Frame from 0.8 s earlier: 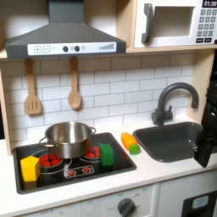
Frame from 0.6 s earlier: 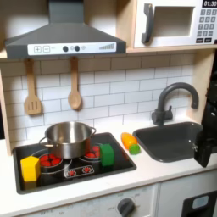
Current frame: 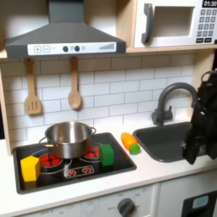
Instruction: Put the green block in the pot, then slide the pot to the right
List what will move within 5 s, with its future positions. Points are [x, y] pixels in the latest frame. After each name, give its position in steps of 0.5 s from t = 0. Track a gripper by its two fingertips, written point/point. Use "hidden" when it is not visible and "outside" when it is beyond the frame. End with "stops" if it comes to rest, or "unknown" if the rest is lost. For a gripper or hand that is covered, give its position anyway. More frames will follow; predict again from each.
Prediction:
gripper: [190, 161]/[208, 156] [167, 154]/[186, 150] [147, 149]/[165, 145] [125, 144]/[142, 141] [109, 140]/[126, 137] [99, 141]/[116, 139] [95, 147]/[112, 144] [95, 153]/[112, 150] [96, 157]/[113, 154] [96, 159]/[113, 157] [96, 162]/[112, 159]

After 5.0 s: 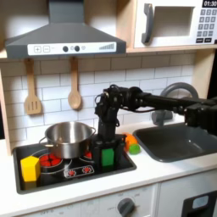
green block: [107, 155] [108, 155] [111, 150] [107, 137] [97, 124] [87, 115] [77, 118] [66, 132] [63, 138] [63, 140] [64, 140]
gripper: [96, 162]/[112, 159] [100, 161]/[109, 160] [103, 156]/[112, 154] [98, 143]/[107, 141] [91, 123]/[100, 122] [77, 119]/[85, 117] [66, 121]/[75, 120] [60, 123]/[72, 121] [58, 124]/[75, 121] [60, 129]/[76, 127] [63, 140]/[79, 137]

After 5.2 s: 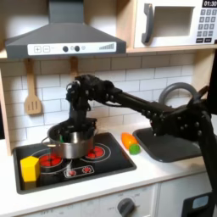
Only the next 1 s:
green block: [65, 140] [74, 141] [82, 143]
steel pot: [71, 140] [80, 141] [88, 142]
gripper: [67, 143]/[83, 140] [77, 144]/[93, 142] [84, 145]/[101, 143]

